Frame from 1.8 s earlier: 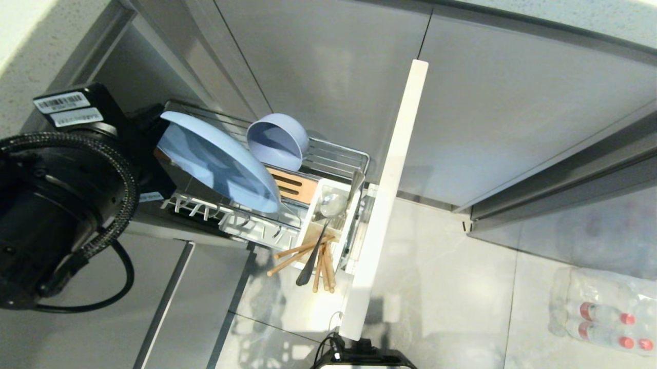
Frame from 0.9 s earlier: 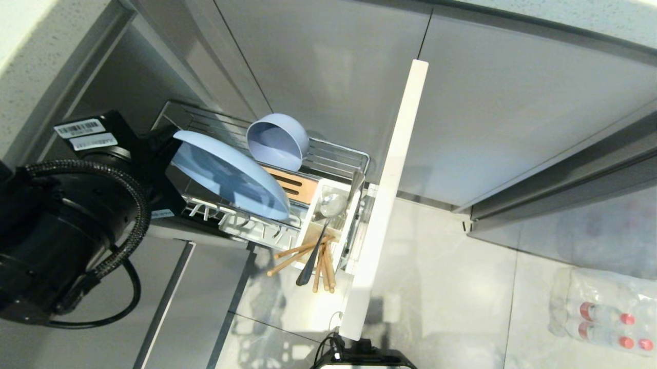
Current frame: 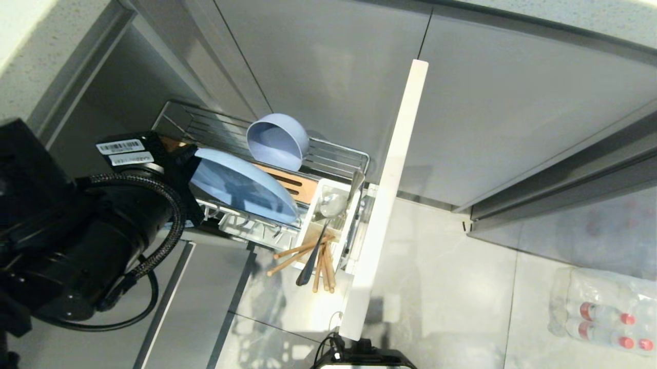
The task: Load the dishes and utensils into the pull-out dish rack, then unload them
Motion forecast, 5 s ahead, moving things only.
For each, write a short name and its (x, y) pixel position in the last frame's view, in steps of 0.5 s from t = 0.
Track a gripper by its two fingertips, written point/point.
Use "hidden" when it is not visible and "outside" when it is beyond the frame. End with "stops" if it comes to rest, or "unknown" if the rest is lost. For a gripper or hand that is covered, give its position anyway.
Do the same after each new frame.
robot's left gripper: (194, 148)/(193, 147) (205, 160)/(205, 159) (210, 165)/(209, 164) (212, 167)/(212, 165) (220, 186)/(210, 151) (216, 184)/(199, 130) (211, 184)/(190, 120) (202, 177)/(173, 105) (185, 150)/(174, 123) (193, 127)/(192, 125) (183, 55)/(183, 52)

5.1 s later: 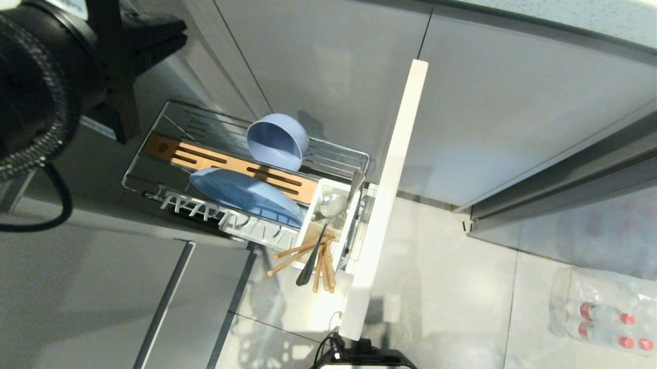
robot's left gripper: (176, 22)/(176, 20) outside outside outside outside outside outside outside outside outside outside

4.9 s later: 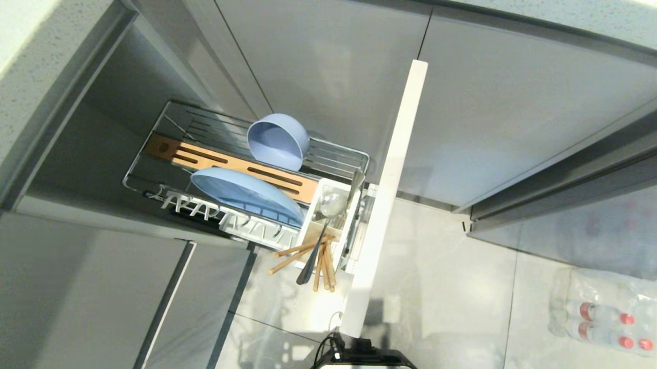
robot's left gripper: outside outside outside outside outside outside outside outside outside outside (90, 91)/(90, 89)

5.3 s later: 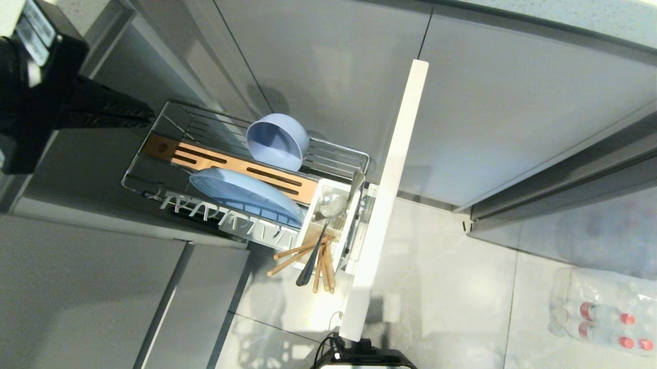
robot's left gripper: (144, 111)/(145, 109) (179, 130)/(181, 128) (173, 176)/(216, 141) (163, 208)/(223, 161) (184, 230)/(247, 182) (214, 227)/(272, 181) (223, 216)/(276, 173) (224, 205)/(277, 163) (223, 204)/(276, 162) (237, 192)/(261, 173) (240, 177)/(250, 169)

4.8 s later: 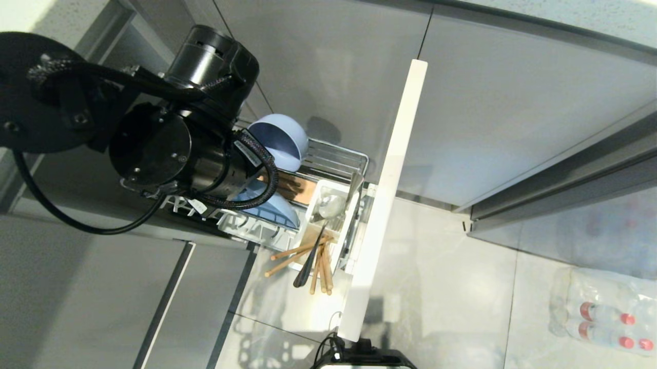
blue plate: (242, 196) (222, 176) (194, 132) (200, 94) (176, 60) (167, 46) (164, 24) (154, 3) hidden hidden hidden
robot's left gripper: (243, 184)/(253, 176) (232, 156)/(240, 148) (217, 99)/(223, 92) (217, 72)/(226, 65) (164, 14)/(174, 10) (181, 32)/(191, 28) outside outside outside outside outside

